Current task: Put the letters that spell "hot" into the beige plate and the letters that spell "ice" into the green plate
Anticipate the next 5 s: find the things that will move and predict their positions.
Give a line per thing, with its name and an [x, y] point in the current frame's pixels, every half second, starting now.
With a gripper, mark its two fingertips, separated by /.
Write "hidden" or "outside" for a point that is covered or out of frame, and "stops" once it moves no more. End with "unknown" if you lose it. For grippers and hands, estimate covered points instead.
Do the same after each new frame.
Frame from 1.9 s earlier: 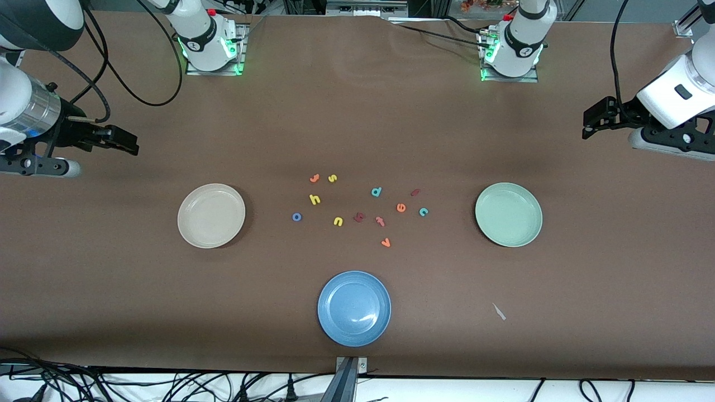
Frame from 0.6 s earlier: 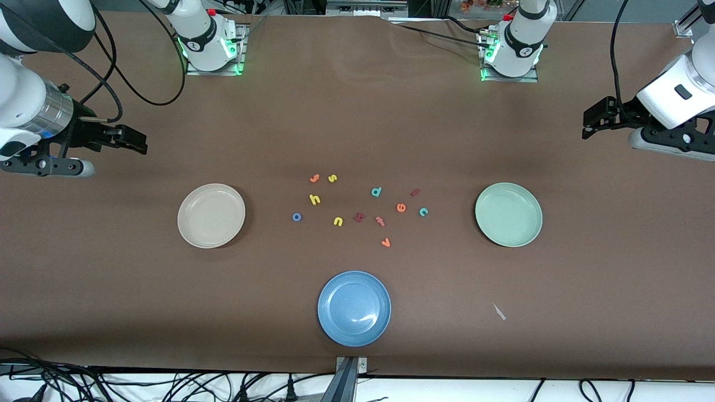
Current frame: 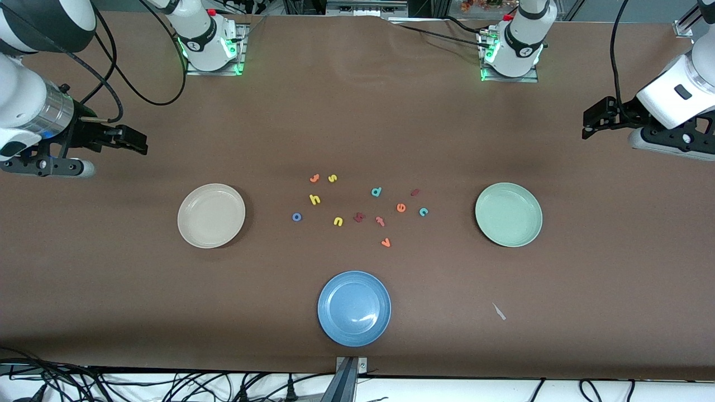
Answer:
robot's right gripper: [103, 149]/[144, 151] [107, 149]/[148, 151] [107, 149]/[149, 151] [108, 150]/[150, 151] [108, 150]/[150, 151] [108, 150]/[150, 152] [108, 150]/[150, 152] [108, 150]/[150, 152] [108, 150]/[150, 152] [131, 155]/[171, 157] [190, 172]/[228, 176]

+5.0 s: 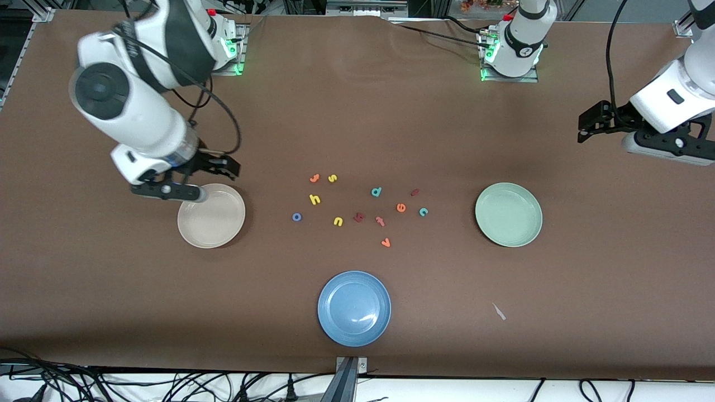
robot's left gripper: [580, 139]/[625, 148] [530, 151]/[571, 164] [497, 180]/[533, 195] [475, 208]/[506, 221] [461, 219]/[490, 231] [436, 218]/[468, 220] [414, 211]/[444, 202] [411, 212]/[436, 198] [416, 211]/[431, 203] stops
robot's right gripper: [191, 172]/[229, 177] [244, 186]/[278, 191] [261, 204]/[292, 210] [272, 211]/[300, 218] [282, 212]/[308, 217] [284, 214]/[308, 218] [286, 215]/[305, 218] [287, 217]/[301, 219] [290, 218]/[300, 220] [291, 219]/[299, 220] [280, 224]/[289, 225]

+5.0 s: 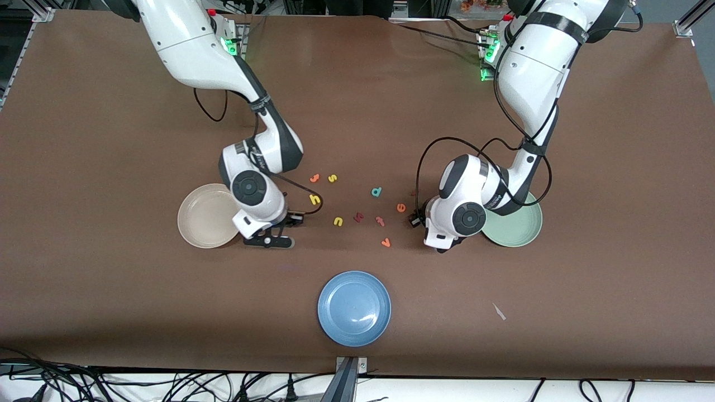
robot's left gripper: [415, 212]/[426, 205] [417, 210]/[423, 206] [422, 217]/[428, 212] [465, 216]/[472, 212] [487, 209]/[494, 207] [494, 209]/[507, 207] [463, 202]/[492, 201] [410, 186]/[438, 193] [397, 177]/[418, 191] [409, 183]/[424, 199] [411, 186]/[421, 197]
robot's right gripper: [280, 224]/[288, 225] [226, 227]/[236, 226] [213, 220]/[231, 219] [238, 213]/[268, 213] [267, 212]/[296, 205] [294, 207]/[321, 197] [298, 208]/[323, 198] [301, 206]/[322, 198] [308, 205]/[317, 201] [303, 210]/[310, 207] [253, 224]/[262, 222]

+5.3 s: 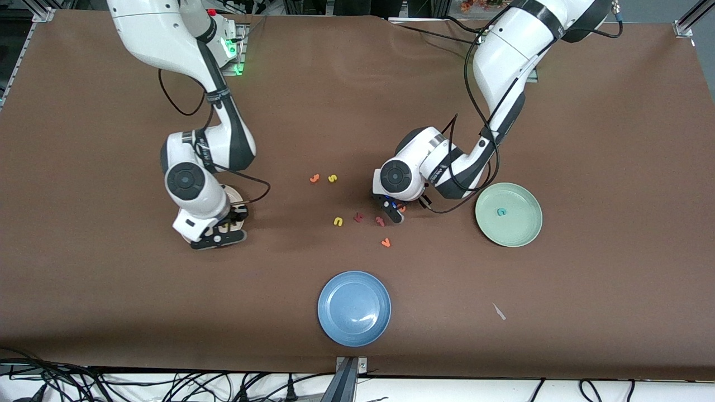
robot's left gripper: [412, 186]/[419, 194] [414, 190]/[416, 191] [435, 200]/[437, 202] [478, 210]/[480, 212] [496, 210]/[497, 212] [494, 209]/[497, 214] [483, 205]/[501, 226] [462, 205]/[488, 225] [436, 199]/[465, 210] [410, 199]/[440, 204] [409, 199]/[438, 204]
robot's right gripper: [223, 225]/[232, 223] [208, 223]/[226, 222] [237, 205]/[261, 217] [281, 183]/[298, 205] [298, 171]/[313, 193] [305, 176]/[319, 195] [309, 177]/[321, 193] [311, 179]/[320, 190] stops

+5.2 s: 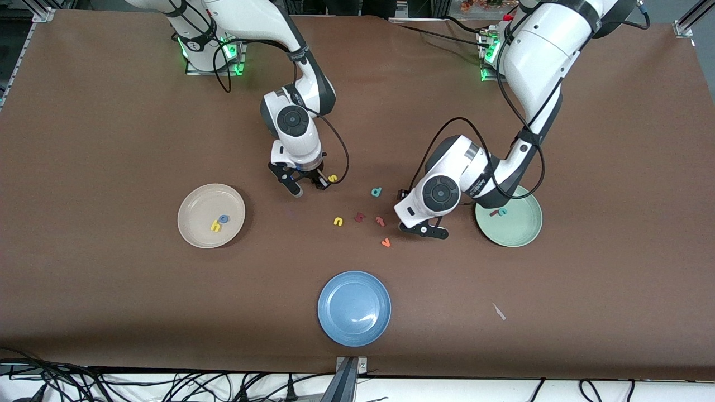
robot's left gripper: [407, 198]/[437, 203] [406, 197]/[435, 202] [403, 195]/[431, 201] [405, 197]/[434, 203] [401, 196]/[430, 202] [385, 200]/[412, 207] [389, 205]/[404, 209] [392, 206]/[405, 210] [396, 208]/[403, 210] [397, 210]/[405, 212] [415, 212]/[423, 214]
robot's right gripper: [315, 182]/[319, 186] [304, 184]/[309, 187] [286, 187]/[291, 189] [260, 196]/[266, 198] [222, 207]/[228, 208] [189, 216]/[197, 217] [183, 214]/[211, 218] [194, 213]/[225, 217] [204, 209]/[235, 213] [215, 207]/[246, 210] [223, 205]/[254, 207]

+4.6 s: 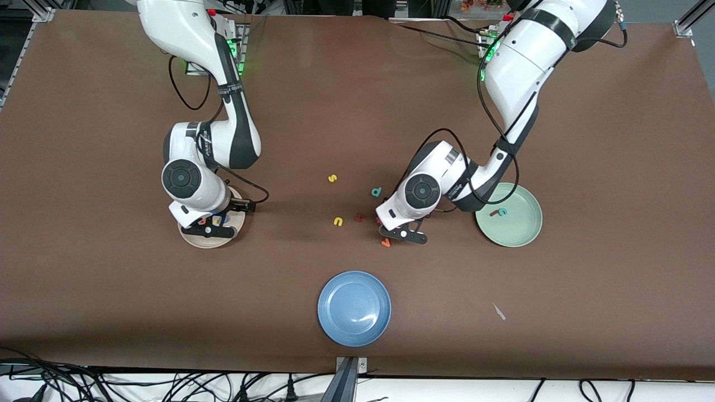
robot's left gripper: [398, 210]/[406, 212] [419, 213]/[427, 214] [461, 223]/[469, 225] [492, 225]/[500, 228] [497, 220]/[504, 222] [523, 225]/[531, 227] [510, 223]/[533, 230] [512, 232]/[545, 243] [539, 220]/[578, 231] [555, 216]/[598, 226] [604, 156]/[654, 162]
robot's right gripper: [215, 207]/[246, 210] [224, 205]/[255, 207] [227, 206]/[259, 207] [220, 201]/[252, 204] [204, 204]/[235, 208] [143, 200]/[177, 203] [102, 159]/[141, 158] [57, 131]/[99, 132] [47, 120]/[90, 122] stops

